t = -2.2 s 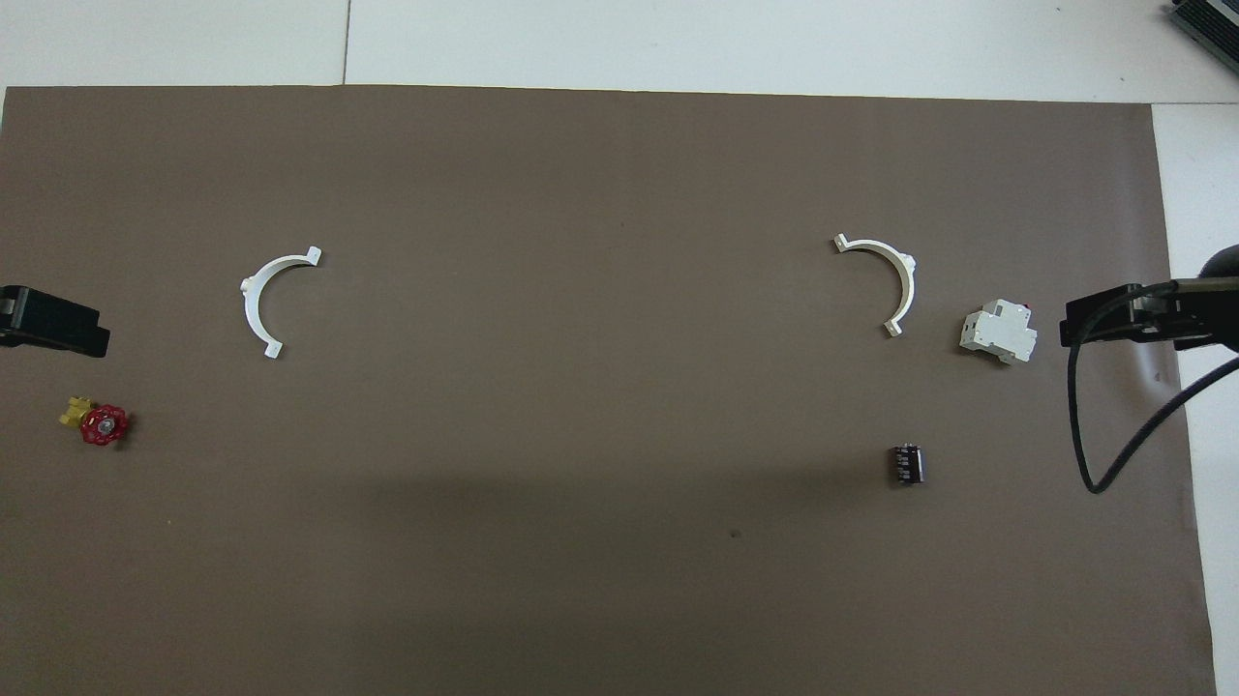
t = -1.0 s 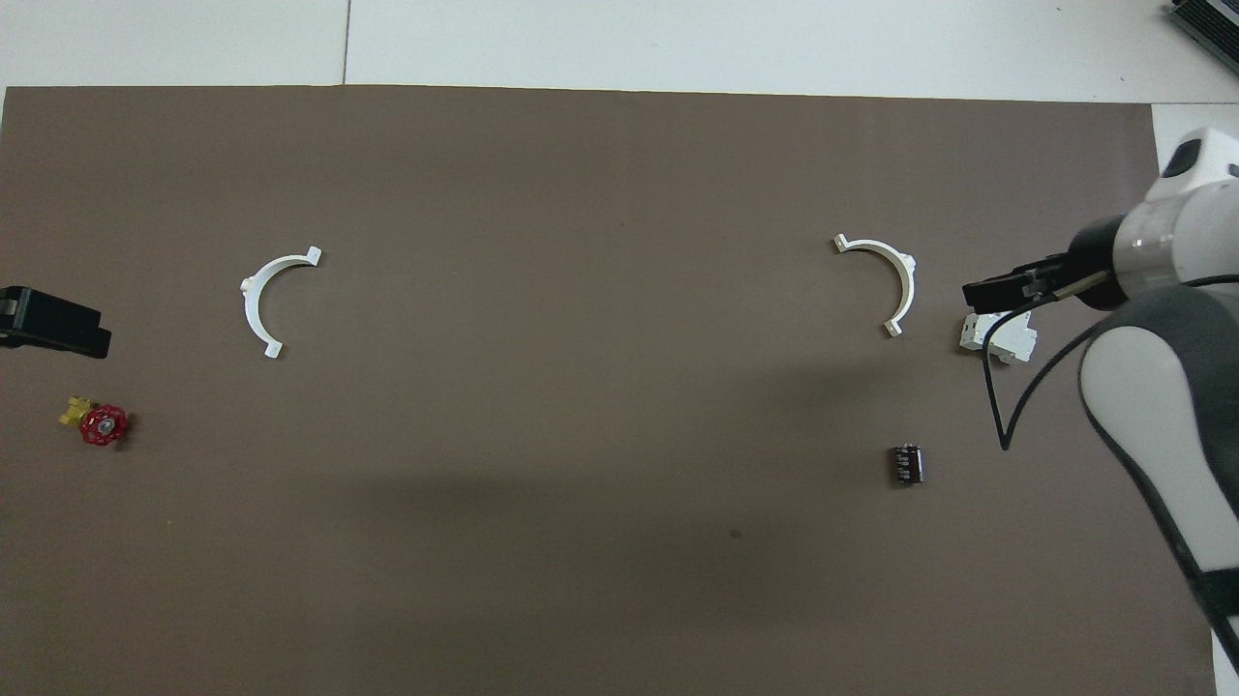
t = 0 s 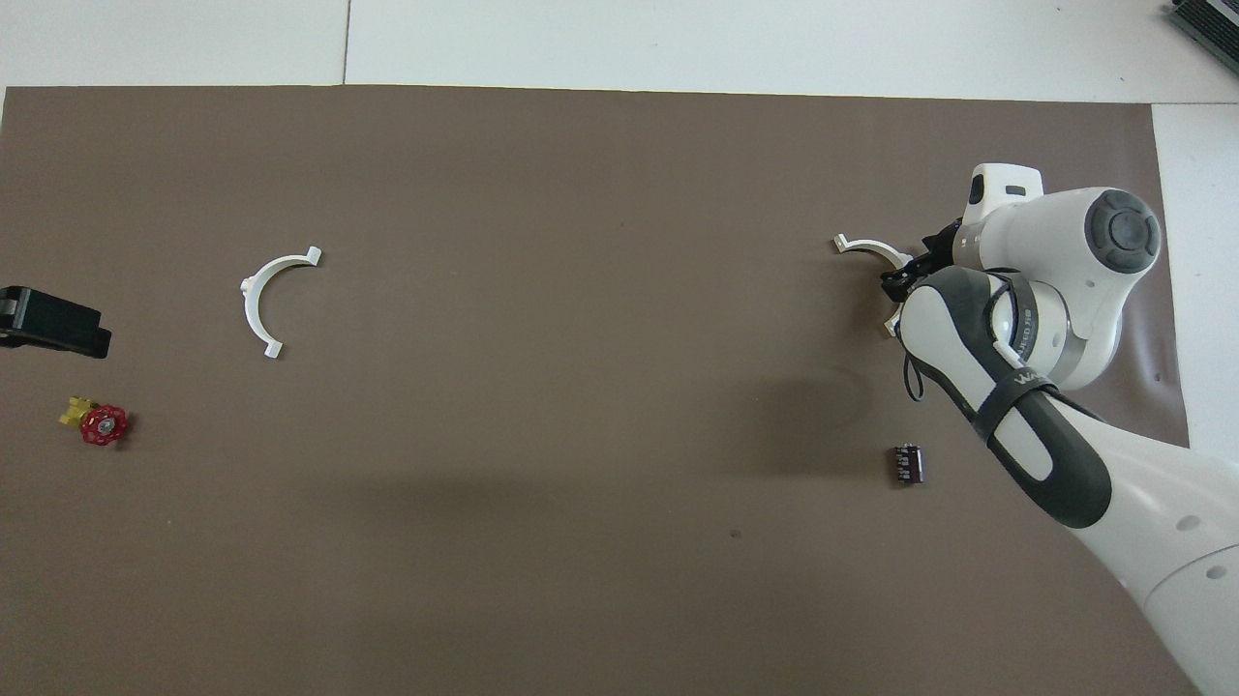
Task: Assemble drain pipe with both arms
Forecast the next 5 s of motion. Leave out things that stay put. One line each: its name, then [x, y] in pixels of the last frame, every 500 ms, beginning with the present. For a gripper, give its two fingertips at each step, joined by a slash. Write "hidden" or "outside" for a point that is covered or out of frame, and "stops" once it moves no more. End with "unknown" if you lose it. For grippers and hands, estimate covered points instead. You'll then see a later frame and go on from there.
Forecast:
white half-ring pipe clamp: [881, 282] [881, 282] [878, 282] [805, 283] [717, 294] [662, 334] [648, 350] [647, 355] stops
robot's right gripper: [926, 242]/[888, 276] [914, 244]/[879, 273] [901, 252]/[891, 261] [852, 248]/[839, 254] [736, 294]/[721, 296] [684, 332]/[669, 333] [676, 341]/[661, 343] [676, 342]/[662, 346] [675, 343]/[661, 346] [668, 347]/[653, 349] [674, 345]/[646, 351]

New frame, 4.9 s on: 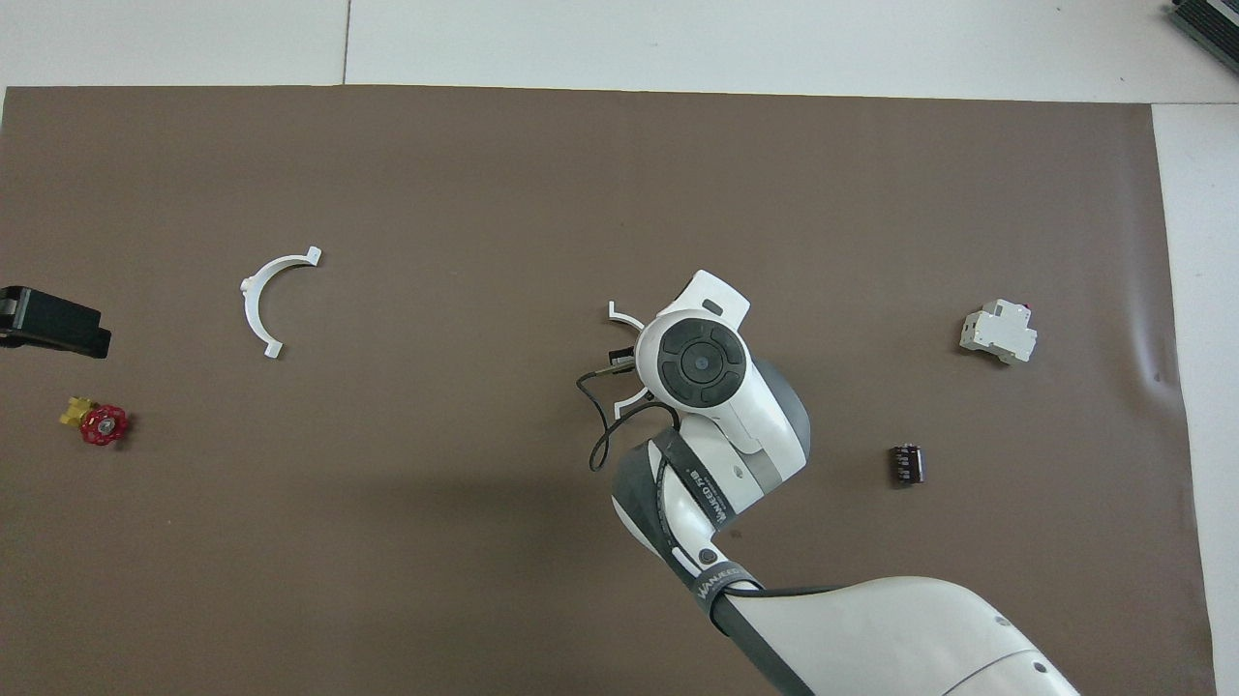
white half-ring pipe clamp: [275, 300] [275, 300] [275, 300] [275, 300] [275, 300] [275, 300] [275, 300] [275, 300] [275, 296] [277, 288] [343, 287]
robot's left gripper: [97, 347]/outside [96, 346]/outside [99, 337]/outside [148, 301]/[55, 298] [219, 276]/[148, 273] [246, 276]/[187, 272] [263, 271]/[213, 267] [266, 276]/[220, 270] [267, 278]/[225, 271] [257, 277]/[243, 275] [308, 269]/[294, 267]
robot's right gripper: [669, 346]/[651, 350] [692, 342]/[629, 354] [726, 310]/[658, 318] [874, 278]/[795, 272] [1041, 310]/[948, 298] [1194, 343]/[1092, 331] [1178, 350]/[1076, 337] [1164, 342]/[1060, 335] stops

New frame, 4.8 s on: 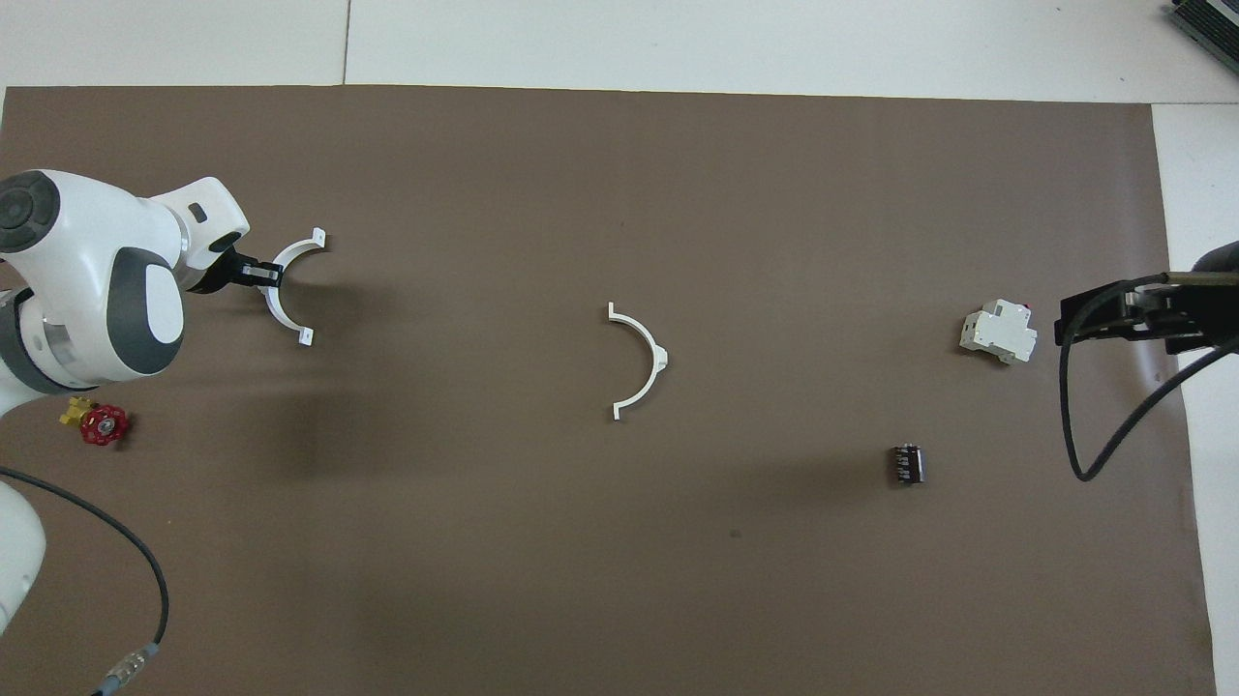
white half-ring pipe clamp: [292, 286] [395, 289] [489, 308] [542, 335] [563, 349] [573, 354] [576, 358] [581, 363] stops
robot's left gripper: [272, 275]/[258, 272] [367, 271]/[352, 269] [481, 298]/[466, 296] [534, 325]/[519, 323] [552, 341]/[537, 339] [561, 343]/[546, 342] [565, 347]/[551, 346] stops

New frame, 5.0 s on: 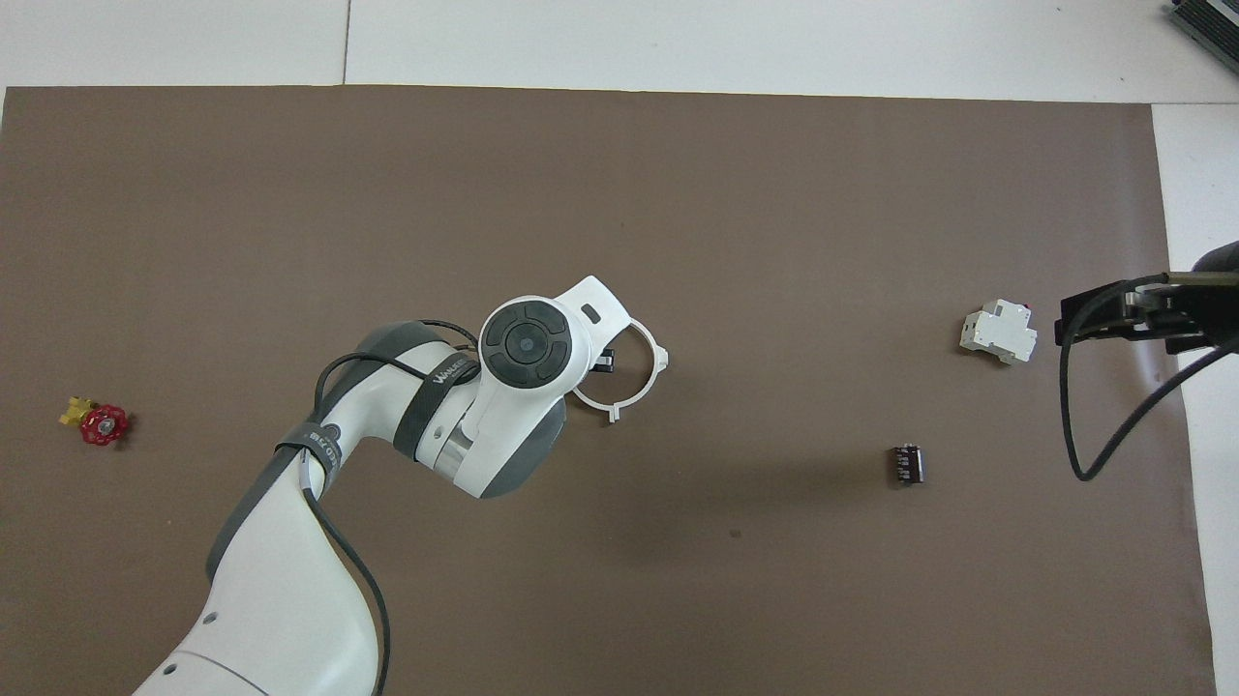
robot's left gripper: [570, 355]/[555, 354] [571, 353]/[556, 352] [572, 350]/[557, 349] [573, 347]/[558, 346] [580, 347]/[551, 345] [591, 351]/[534, 349] [546, 349]/[472, 349] [409, 325]/[327, 318] [243, 316]/[151, 306] [126, 303]/[16, 299] [93, 304]/outside

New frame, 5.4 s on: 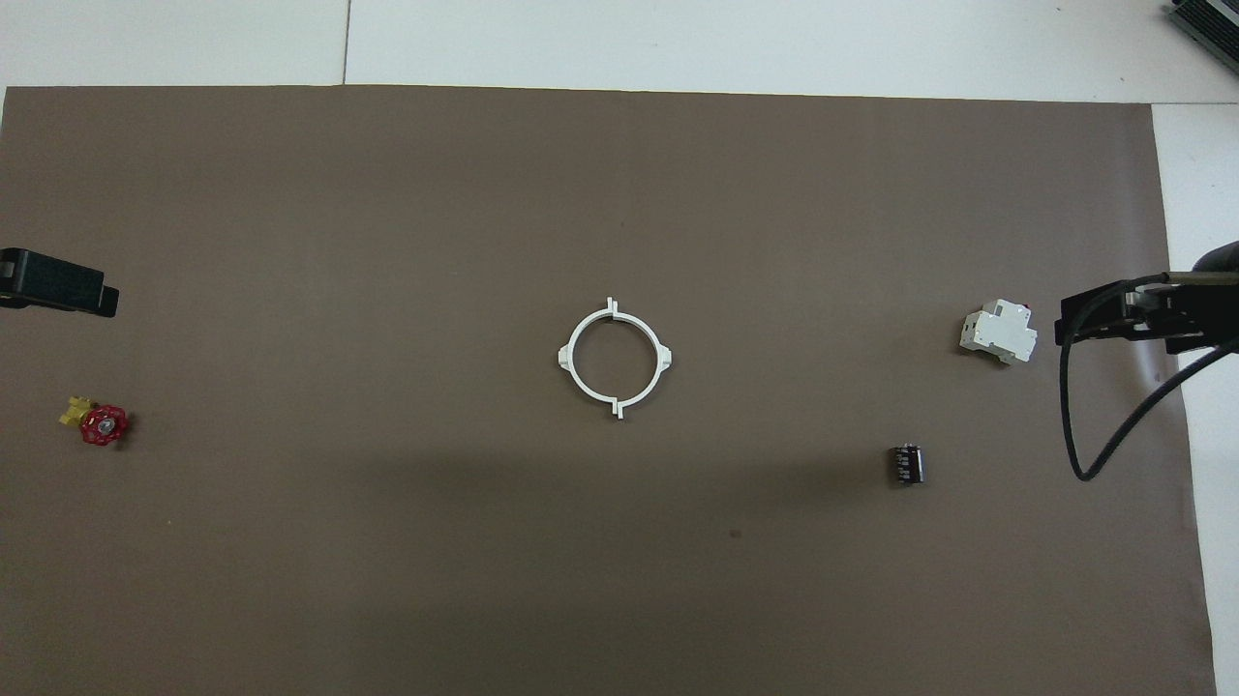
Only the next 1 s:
robot's left gripper: [104, 305]/outside [110, 331]/outside [116, 336]/[1, 326]

